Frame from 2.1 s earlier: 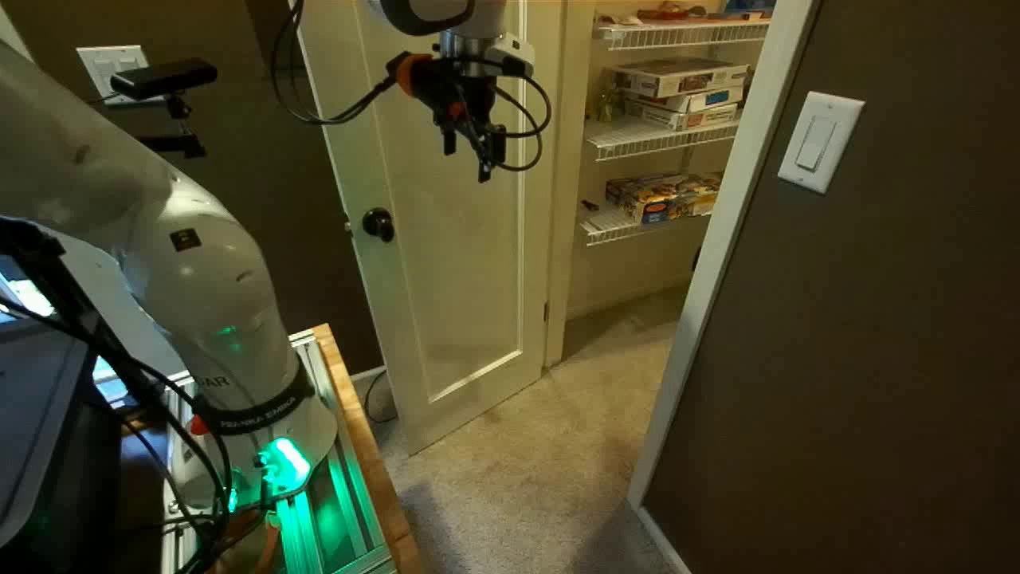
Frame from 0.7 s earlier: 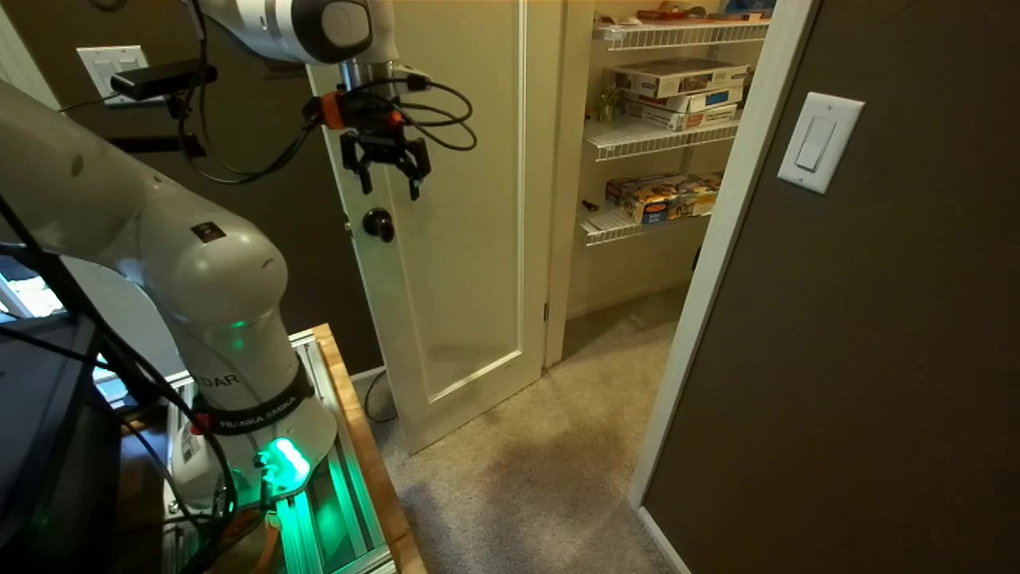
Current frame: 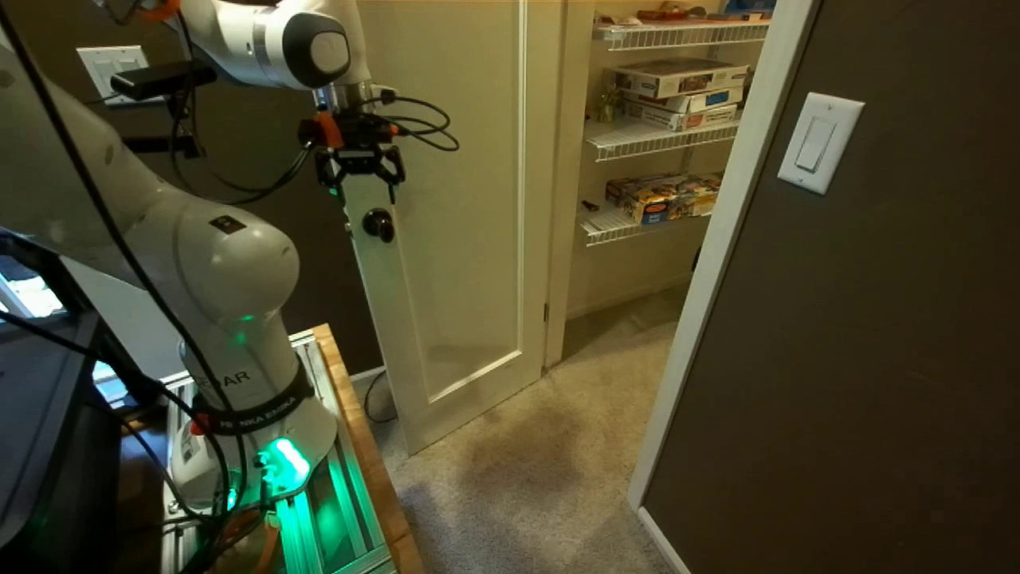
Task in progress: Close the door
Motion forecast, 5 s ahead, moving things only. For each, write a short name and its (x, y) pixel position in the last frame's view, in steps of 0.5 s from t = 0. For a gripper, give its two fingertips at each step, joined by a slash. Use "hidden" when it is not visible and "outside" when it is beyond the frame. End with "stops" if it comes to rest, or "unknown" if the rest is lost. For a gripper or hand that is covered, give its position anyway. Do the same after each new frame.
gripper: (392, 200)/(347, 203) (389, 213)/(348, 223) (399, 218)/(361, 229) (400, 219)/(362, 230) (403, 222)/(366, 234) (401, 226)/(375, 234) (393, 231)/(378, 236) stops

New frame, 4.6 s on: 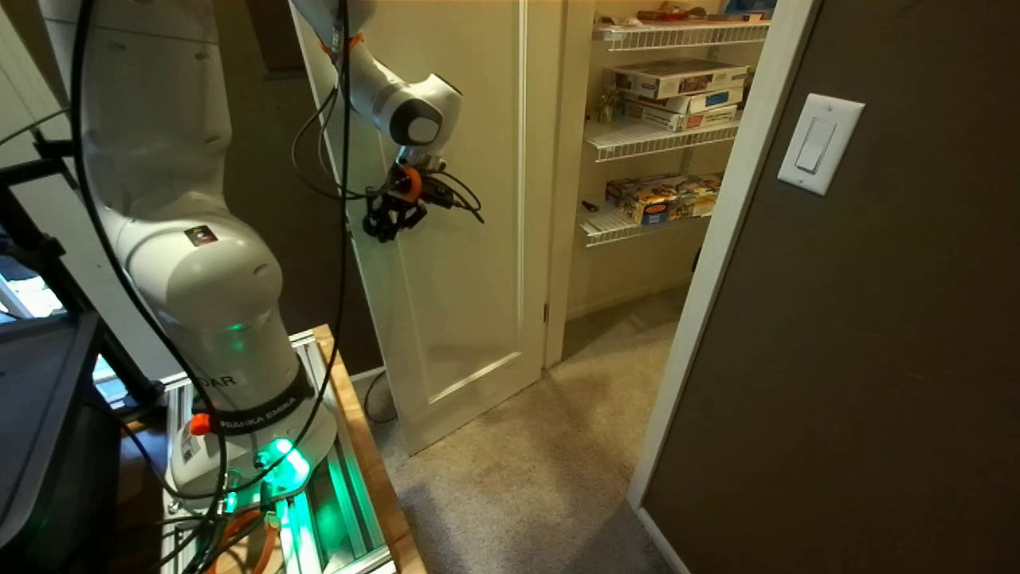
gripper: (390, 237)/(374, 233) (392, 238)/(376, 234) (392, 237)/(376, 234) (391, 237)/(375, 233) (390, 240)/(376, 232) (388, 240)/(375, 231) (386, 240)/(373, 229) (392, 243)/(379, 232) (392, 244)/(379, 233) (393, 245)/(369, 220) (415, 250)/(386, 227)

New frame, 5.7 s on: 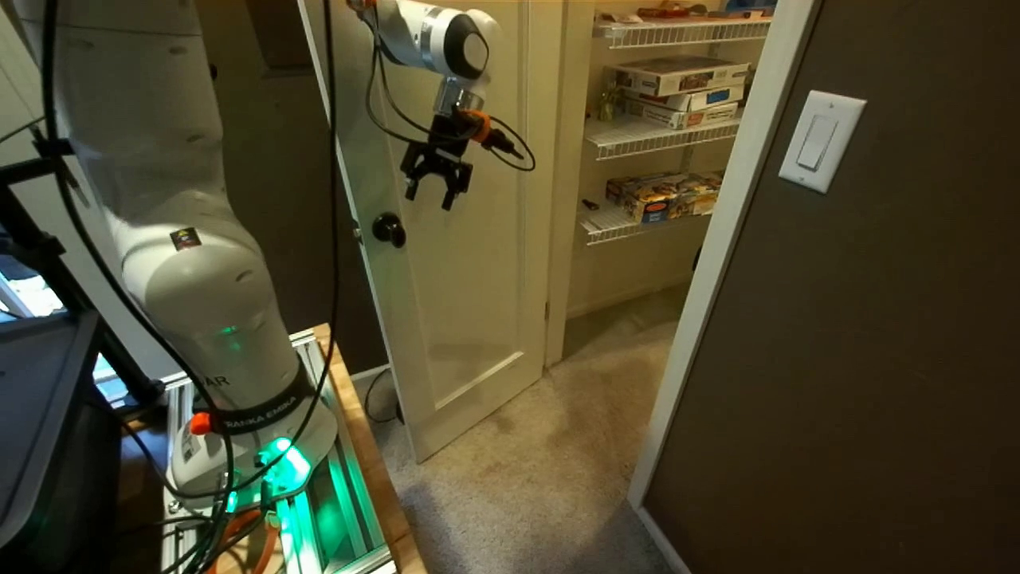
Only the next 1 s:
gripper: (446, 210)/(412, 201) (465, 174)/(422, 168) (471, 168)/(418, 162)

